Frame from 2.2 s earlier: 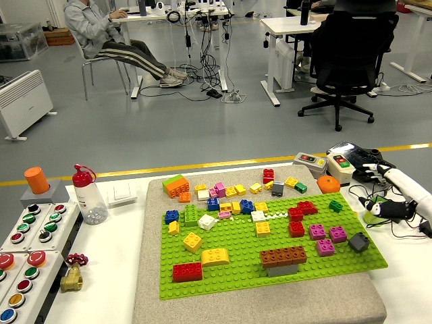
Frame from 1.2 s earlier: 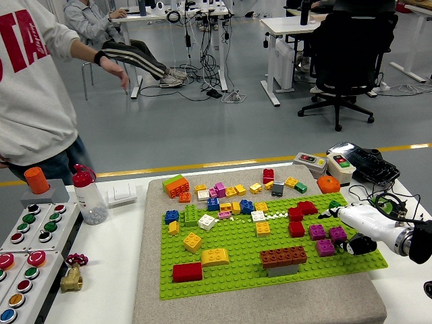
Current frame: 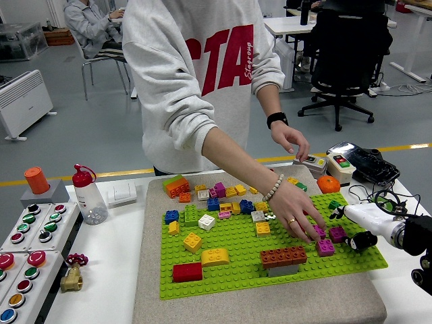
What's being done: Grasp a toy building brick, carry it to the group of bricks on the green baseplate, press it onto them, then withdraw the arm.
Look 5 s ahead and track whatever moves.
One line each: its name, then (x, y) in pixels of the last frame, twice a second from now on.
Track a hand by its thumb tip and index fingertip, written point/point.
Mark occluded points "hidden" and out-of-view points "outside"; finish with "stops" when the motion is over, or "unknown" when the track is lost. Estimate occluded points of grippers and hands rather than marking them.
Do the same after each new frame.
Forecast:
magenta square brick: (337, 234) (337, 234) (337, 234) (337, 234) (334, 232) (333, 227) (329, 222) (311, 231) (291, 240) (285, 243) (292, 246)
magenta square brick: (325, 248) (323, 246) (325, 250) (330, 259) stops
white and black robot hand: (343, 238)/(330, 218) (344, 241)/(331, 222) (343, 241)/(332, 225) (341, 240)/(332, 225) (339, 238)/(330, 224) (339, 234)/(330, 219) (333, 230)/(326, 213) (315, 239)/(308, 222) (296, 248)/(288, 230) (290, 252)/(283, 234) (296, 255)/(290, 236)
human hand on the left: (315, 225)/(325, 227) (319, 235)/(326, 251) (323, 239)/(328, 257) (323, 239)/(326, 256) (289, 211)/(283, 223) (194, 176)/(182, 187) (178, 178)/(159, 190) (176, 178)/(159, 195) (163, 175)/(155, 198) (167, 174)/(158, 198) (167, 175)/(159, 198)
human hand on the right: (292, 151)/(298, 159) (308, 157)/(314, 164) (306, 159)/(312, 167) (303, 161)/(310, 169) (302, 165)/(313, 174) (286, 179)/(304, 192) (283, 182)/(301, 197) stops

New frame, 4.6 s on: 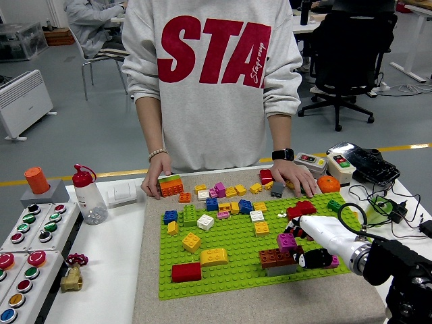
magenta square brick: (287, 242) (293, 246) (291, 246) (291, 247) (289, 248) stops
white and black robot hand: (292, 252)/(284, 233) (297, 256)/(292, 236) (296, 256)/(290, 236) (295, 257)/(290, 237) (294, 257)/(288, 238) (294, 257)/(289, 237) (295, 257)/(290, 237) (294, 258)/(289, 239) stops

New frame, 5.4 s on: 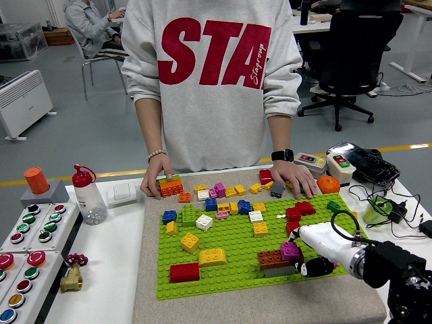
white and black robot hand: (293, 261)/(289, 241) (292, 262)/(285, 240) (292, 263)/(281, 237) (288, 260)/(279, 230) (284, 253)/(275, 212) (291, 240)/(280, 237) (293, 240)/(281, 250) (292, 243)/(281, 258) stops
human hand on the left: (169, 178)/(159, 198) (169, 178)/(159, 198) (169, 178)/(159, 198) (168, 178)/(159, 198) (167, 178)/(159, 198) (163, 175)/(156, 197) (179, 164)/(173, 178) (198, 151)/(194, 156) outside outside outside

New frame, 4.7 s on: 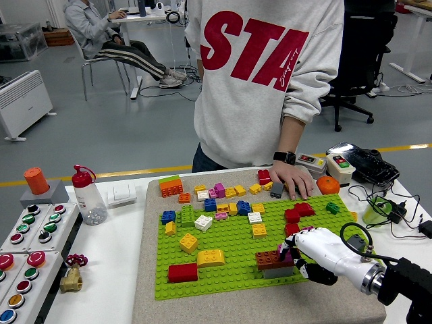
white and black robot hand: (291, 244)/(280, 260) (291, 246)/(281, 262) (284, 239)/(273, 248) (307, 233)/(294, 222) (330, 247)/(316, 218) (335, 264)/(321, 233) (330, 268)/(318, 242) (329, 268)/(319, 245) (330, 269)/(322, 249) stops
human hand on the left: outside outside outside outside (261, 227)/(254, 233) (265, 237)/(261, 246) (270, 243)/(267, 254) (248, 209)/(244, 220) (227, 177)/(218, 187) stops

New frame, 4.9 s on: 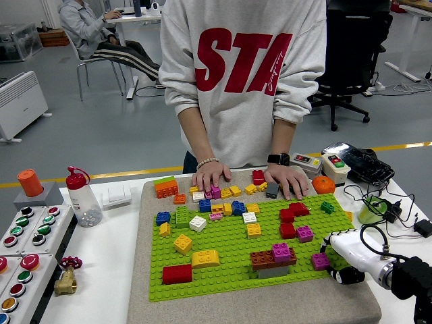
magenta square brick: (320, 261) (315, 260) (316, 247) (312, 233) (291, 219) (262, 230) (255, 239) (258, 247) (261, 251) (264, 252) (265, 253)
white and black robot hand: (327, 268)/(321, 252) (323, 267)/(317, 250) (323, 254)/(317, 238) (319, 240)/(313, 223) (299, 227)/(293, 209) (270, 237)/(264, 219) (262, 245)/(256, 229) (266, 253)/(259, 236) (269, 258)/(262, 241) (271, 259)/(267, 242) (272, 260)/(268, 243)
human hand on the left: (229, 178)/(216, 186) (229, 178)/(216, 186) (215, 178)/(200, 190) (200, 180)/(184, 195) (186, 193)/(169, 209) (188, 197)/(171, 212) stops

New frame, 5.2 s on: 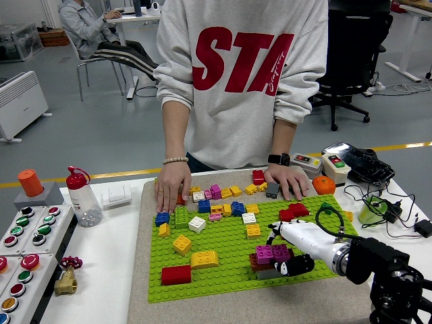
white and black robot hand: (271, 261)/(267, 244) (273, 261)/(269, 244) (275, 261)/(270, 244) (275, 261)/(270, 244) (275, 262)/(270, 244) (275, 264)/(269, 244) (274, 265)/(264, 239) (270, 263)/(259, 236) (265, 253)/(252, 233) (270, 255)/(258, 256) (269, 262)/(258, 263)

